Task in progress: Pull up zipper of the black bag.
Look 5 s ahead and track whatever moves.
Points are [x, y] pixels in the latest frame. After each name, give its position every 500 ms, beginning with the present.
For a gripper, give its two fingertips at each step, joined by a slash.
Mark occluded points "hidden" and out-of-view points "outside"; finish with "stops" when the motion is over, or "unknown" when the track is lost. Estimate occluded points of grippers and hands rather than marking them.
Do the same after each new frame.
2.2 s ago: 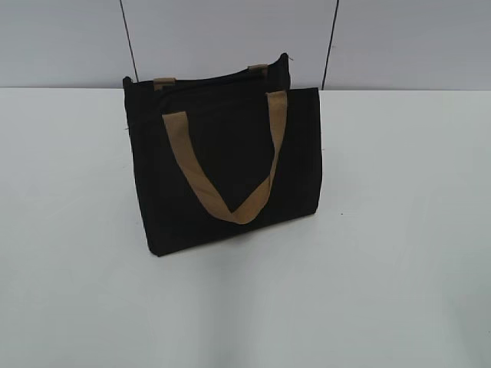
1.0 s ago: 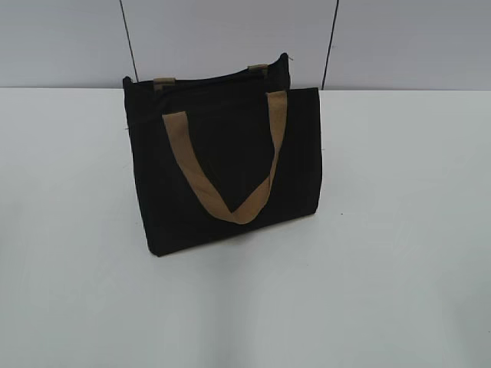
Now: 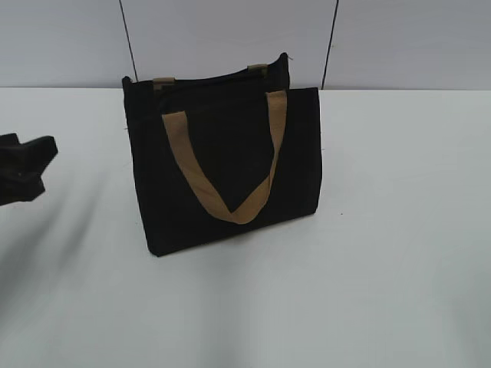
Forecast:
metal zipper pull: hidden hidden hidden hidden hidden [110, 110] [111, 84] [124, 74] [122, 73] [117, 76] [121, 70]
robot's left gripper: [13, 140]/[45, 142] [115, 174]/[137, 184] [142, 173]/[158, 185] [151, 172]/[163, 181] [150, 179]/[158, 185] [137, 158]/[138, 159] [94, 61]/[95, 61] [114, 33]/[115, 34] [106, 44]/[107, 45] [99, 58]/[99, 58] [95, 64]/[96, 64]
robot's right gripper: outside outside outside outside outside outside outside outside [441, 224]/[474, 178] [241, 153]/[264, 114] [159, 114]/[178, 94]

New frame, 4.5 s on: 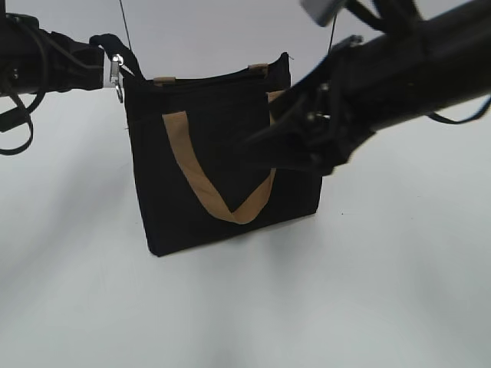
metal zipper pull: [117, 76] [121, 70] [125, 65] [129, 59] [131, 58] [130, 58] [126, 63] [124, 67] [129, 58] [129, 61] [130, 63]
robot's left gripper: [99, 57]/[100, 58] [95, 64]/[96, 64] [103, 49]/[103, 49] [114, 29]/[115, 29] stops
robot's right gripper: [249, 155]/[272, 115] [160, 116]/[180, 96] [136, 109]/[154, 91] [126, 88]/[146, 72] [126, 94]/[146, 80] [123, 81]/[141, 68] [125, 88]/[140, 78] [117, 106]/[135, 91] [130, 83]/[148, 67] [129, 98]/[145, 83] [125, 128]/[142, 112]

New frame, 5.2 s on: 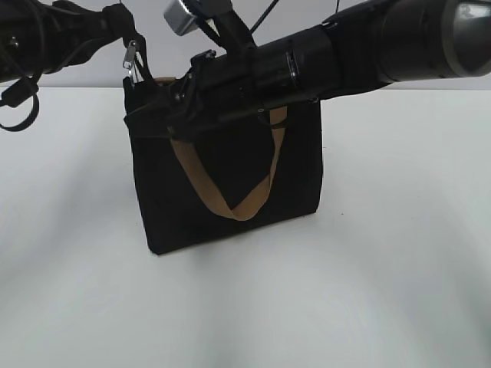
metal zipper pull: [132, 61] [135, 56] [135, 59] [136, 58] [137, 55] [140, 48] [136, 63] [142, 64] [170, 69] [203, 76] [230, 81]
robot's left gripper: [116, 27]/[116, 27] [116, 27]/[116, 27] [116, 27]/[116, 27] [116, 27]/[116, 27] [116, 27]/[116, 27] [115, 28]/[116, 28] [111, 41]/[112, 41] [91, 81]/[91, 81] [82, 90]/[83, 90] [69, 103]/[70, 103] [55, 114]/[56, 114]
robot's right gripper: [130, 123]/[148, 107] [123, 91]/[144, 79] [128, 96]/[149, 86] [133, 91]/[146, 84] [130, 92]/[143, 84] [124, 69]/[137, 61] [143, 89]/[143, 89] [153, 76]/[153, 76] [154, 79]/[154, 79] [197, 75]/[197, 75] [278, 68]/[278, 68]

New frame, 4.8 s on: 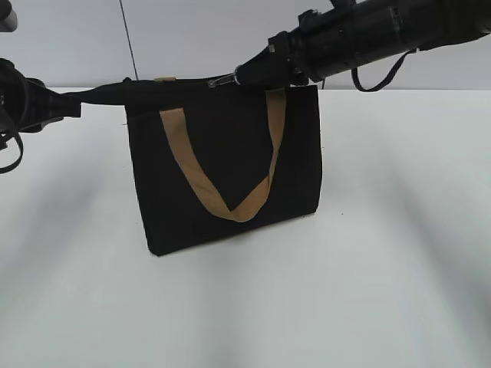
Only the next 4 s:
metal zipper pull: [222, 81] [242, 81] [261, 82] [269, 82] stops
robot's left gripper: [57, 112]/[58, 112] [59, 111]/[60, 111] [64, 118]/[103, 116] [41, 131]/[87, 127] outside outside stops
robot's right gripper: [244, 78]/[244, 78] [293, 64]/[293, 64] [303, 70]/[325, 62] [333, 77]/[357, 67] [395, 147]/[420, 125] outside outside stops

